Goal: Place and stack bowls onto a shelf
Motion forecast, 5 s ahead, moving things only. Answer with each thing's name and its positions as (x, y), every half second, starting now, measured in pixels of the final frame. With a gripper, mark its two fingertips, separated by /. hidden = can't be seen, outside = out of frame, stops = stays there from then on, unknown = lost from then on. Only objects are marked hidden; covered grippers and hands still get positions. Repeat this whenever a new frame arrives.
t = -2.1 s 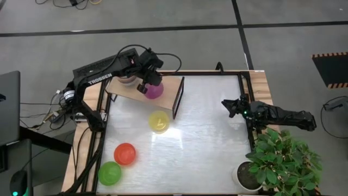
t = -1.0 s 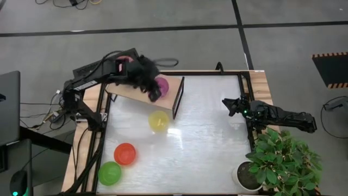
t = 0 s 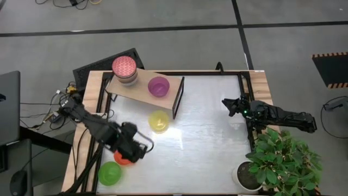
orange-red bowl: (125, 154) (125, 154) (124, 154) (121, 152) (121, 151) (122, 152) (126, 154) (145, 142) (155, 98) (157, 93) (159, 87)
robot's left gripper: (131, 146)/(135, 148) (116, 152)/(120, 154) (114, 148)/(118, 149) (117, 150)/(121, 151) (113, 149)/(118, 150) (110, 150)/(114, 151) (117, 152)/(117, 152) (136, 142)/(136, 142) (149, 101)/(149, 101) (150, 86)/(150, 86) (152, 85)/(152, 85)

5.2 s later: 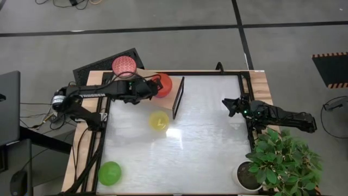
green bowl: (109, 173) (109, 173) (109, 173) (109, 173) (109, 173) (109, 173) (109, 173) (109, 174) (112, 174) (127, 170) (151, 140)
robot's left gripper: (154, 88)/(154, 88) (153, 88)/(154, 88) (151, 88)/(155, 86) (152, 99)/(157, 99) (139, 147)/(140, 153) (126, 164)/(123, 172) (122, 167)/(118, 176) (120, 164)/(116, 172) (120, 164)/(118, 167) (125, 163)/(125, 163) (148, 137)/(148, 137)

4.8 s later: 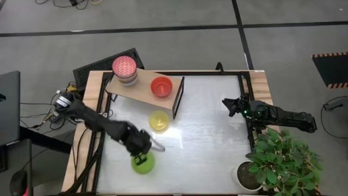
green bowl: (143, 162) (163, 106) (166, 90) (163, 84) (162, 82) (161, 82) (162, 83) stops
robot's left gripper: (139, 154)/(139, 154) (159, 105)/(159, 105) (153, 80)/(153, 80) (151, 81)/(151, 81) (152, 83)/(152, 83) (151, 83)/(151, 83) (153, 81)/(156, 80) (152, 84)/(157, 83) (156, 82)/(156, 82) (154, 85)/(154, 85) (155, 108)/(157, 110)

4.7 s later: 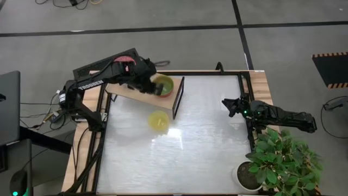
yellow bowl: (159, 121) (159, 121) (159, 121) (159, 121) (163, 117) (168, 113) (168, 98) (160, 65) (162, 77) (162, 83) (162, 85)
robot's left gripper: (155, 90)/(155, 90) (157, 116)/(159, 121) (161, 123)/(162, 130) (158, 128)/(159, 134) (159, 132)/(159, 132) (160, 134)/(160, 134) (171, 96)/(171, 96) (164, 75)/(164, 75) (163, 87)/(163, 87) (162, 90)/(162, 90) (162, 90)/(162, 90)

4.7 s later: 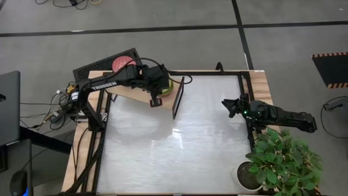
robot's left gripper: (162, 90)/(162, 90) (163, 91)/(163, 91) (163, 87)/(163, 91) (170, 75)/(171, 79) (159, 79)/(160, 83) (142, 78)/(143, 82) (138, 93)/(138, 96) (132, 97)/(133, 100) (136, 103)/(136, 106) (138, 107)/(139, 109) (138, 106)/(139, 108)
robot's right gripper: (222, 102)/(224, 100) (222, 102)/(224, 100) (222, 102)/(224, 100) (222, 102)/(224, 100) (223, 103)/(222, 100) (251, 91)/(249, 86) (251, 100)/(249, 93) (242, 104)/(240, 98) (227, 110)/(225, 105) (222, 114)/(220, 109) (218, 113)/(217, 109)

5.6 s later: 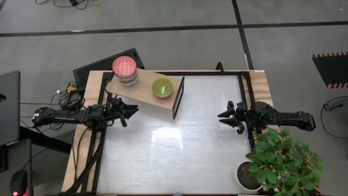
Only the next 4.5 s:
robot's left gripper: (138, 106)/(139, 109) (140, 121)/(139, 123) (139, 117)/(140, 119) (137, 115)/(136, 117) (137, 116)/(136, 120) stops

